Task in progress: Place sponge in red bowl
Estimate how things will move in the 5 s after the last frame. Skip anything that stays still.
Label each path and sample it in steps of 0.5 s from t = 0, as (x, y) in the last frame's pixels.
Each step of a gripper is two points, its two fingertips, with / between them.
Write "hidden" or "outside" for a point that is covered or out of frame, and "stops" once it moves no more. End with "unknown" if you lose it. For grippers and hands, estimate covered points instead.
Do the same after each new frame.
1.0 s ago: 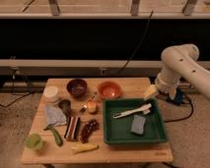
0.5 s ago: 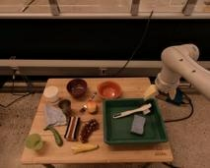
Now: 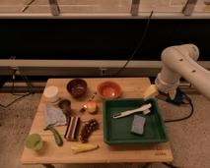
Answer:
blue sponge: (138, 125) (138, 125) (138, 125) (138, 125) (138, 125) (138, 125) (138, 125) (138, 125) (139, 125) (140, 125) (138, 120)
robot gripper: (144, 99)/(172, 99) (144, 99)/(172, 99) (144, 99)/(172, 100) (144, 99)/(172, 100) (140, 106)/(168, 106) (134, 118)/(161, 117) (129, 123)/(155, 121) (128, 124)/(153, 123) (128, 126)/(150, 124) (133, 126)/(147, 125) (131, 120)/(145, 120)

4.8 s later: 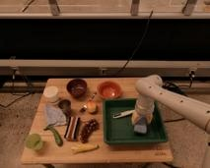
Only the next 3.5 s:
blue sponge: (141, 124) (134, 113) (127, 103) (127, 102) (124, 96) (120, 91) (117, 89) (115, 87)
robot gripper: (134, 125)/(148, 124) (127, 114)/(141, 113) (120, 103)/(134, 103) (120, 102)/(134, 102) (117, 96)/(130, 96) (113, 91)/(126, 91) (111, 89)/(123, 89) (109, 86)/(120, 87)

